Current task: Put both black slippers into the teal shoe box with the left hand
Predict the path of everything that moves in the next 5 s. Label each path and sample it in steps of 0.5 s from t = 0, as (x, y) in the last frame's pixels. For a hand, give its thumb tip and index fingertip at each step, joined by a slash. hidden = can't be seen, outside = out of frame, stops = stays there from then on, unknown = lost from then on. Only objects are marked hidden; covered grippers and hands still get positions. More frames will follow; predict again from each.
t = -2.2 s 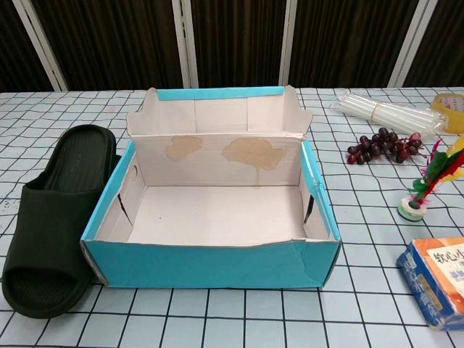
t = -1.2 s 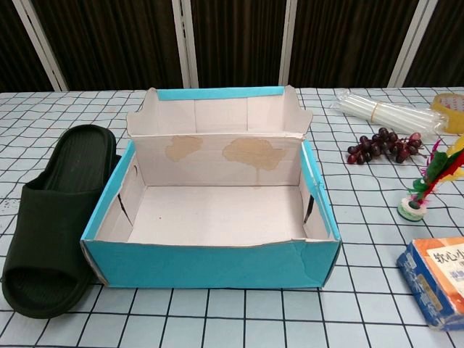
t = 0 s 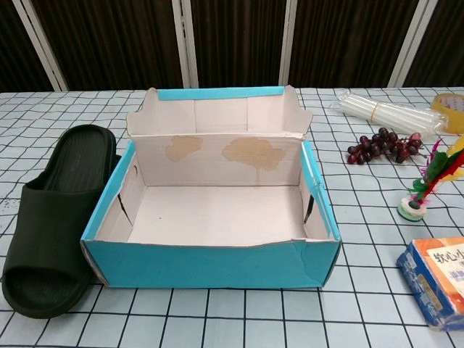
black slipper: (59, 221) (59, 221) (59, 221) (59, 221) (59, 221) (59, 221) (60, 220) (61, 219) (60, 219) (56, 212) (23, 172)
left robot hand: outside (0, 265)/(13, 152) (1, 271)/(27, 157) (2, 274)/(34, 157) (5, 274)/(22, 153) (11, 274)/(19, 153) (17, 272)/(26, 154) (24, 271)/(35, 154) (24, 269)/(39, 158) (21, 260)/(32, 151) outside

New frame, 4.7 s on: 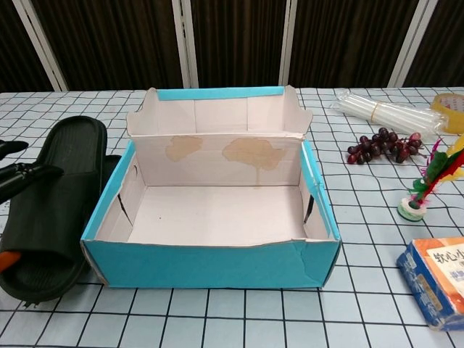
black slipper: (53, 208) (4, 149) (1, 34) (34, 17) (106, 43) (147, 60) (183, 100) (199, 124) (205, 130) (212, 132) (214, 135)
left robot hand: (20, 255)/(28, 145) outside outside outside (25, 49)/(137, 2) (77, 58)/(185, 11) (119, 95)/(219, 64) (138, 117)/(235, 97) (147, 124)/(248, 108) (154, 126)/(254, 111) (158, 131)/(245, 115)

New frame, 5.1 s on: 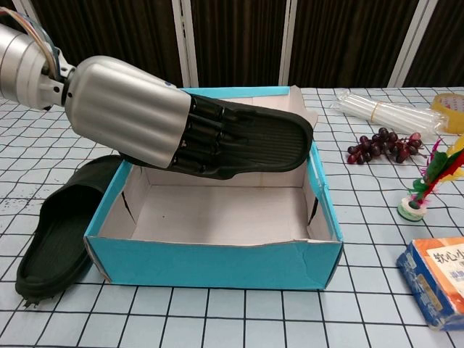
black slipper: (215, 136) (208, 143) (201, 152) (197, 156) (197, 160) (196, 163) (195, 167) (192, 170) (189, 167) (187, 163) (185, 163)
teal shoe box: (217, 195) (214, 196) (211, 195) (209, 193) (207, 193) (204, 193) (201, 192) (197, 192) (195, 189) (193, 184) (191, 181)
left robot hand: (158, 132)/(243, 116) (154, 138)/(252, 125) (152, 147)/(252, 140) (152, 152)/(253, 147) (151, 157)/(252, 156) (149, 162)/(249, 166) (147, 167)/(247, 173) (144, 172)/(242, 181) (143, 168)/(242, 171) (142, 161)/(243, 155) (141, 157)/(241, 147)

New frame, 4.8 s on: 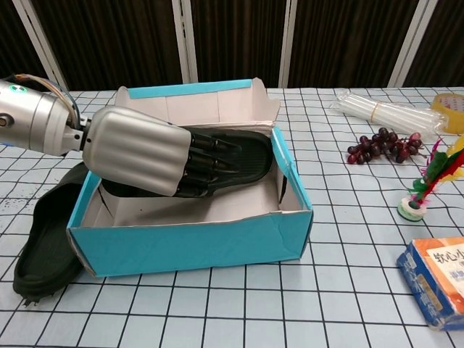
black slipper: (185, 162) (185, 163) (176, 164) (173, 161) (177, 155) (177, 159) (176, 168) stops
teal shoe box: (191, 181) (191, 181) (189, 181) (189, 181) (195, 175) stops
left robot hand: (141, 158)/(241, 149) (141, 156)/(241, 144) (129, 152)/(235, 135) (130, 146)/(238, 132) (139, 142)/(246, 127) (149, 134)/(251, 112) (141, 98)/(235, 72) (143, 113)/(177, 87) (155, 119)/(148, 101) (179, 116)/(161, 115) (180, 131)/(162, 133)

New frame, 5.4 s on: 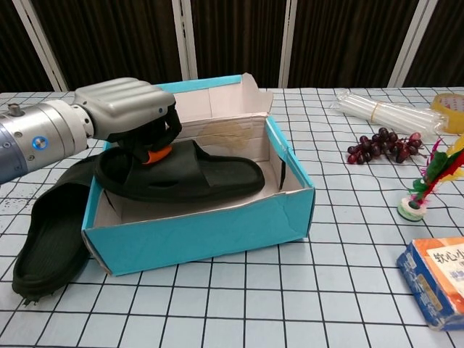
black slipper: (178, 173) (184, 188) (189, 189) stops
left robot hand: (170, 149)/(152, 149) (170, 170)/(154, 168) (174, 164)/(158, 164) (171, 117)/(153, 116) (162, 60)/(141, 58) outside (0, 167)/(14, 130) (2, 159)/(32, 121) (9, 171)/(48, 128) (29, 189)/(66, 144) (42, 193)/(75, 150)

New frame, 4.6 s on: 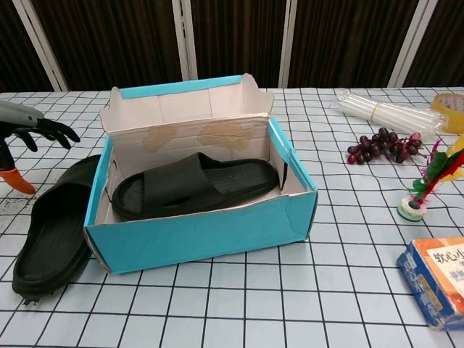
black slipper with frayed heel: (63, 225) (63, 225) (66, 225) (68, 224) (55, 219) (29, 183) (0, 92) (61, 41) (177, 83) (219, 125) (221, 163)
left robot hand: (34, 192)/(70, 148) (44, 194)/(77, 150) (54, 196)/(81, 159) (65, 197)/(94, 158) (63, 189)/(85, 153) (62, 185)/(80, 150) outside outside (169, 79)/(244, 40) (214, 121)/(285, 83) (219, 164)/(287, 127)

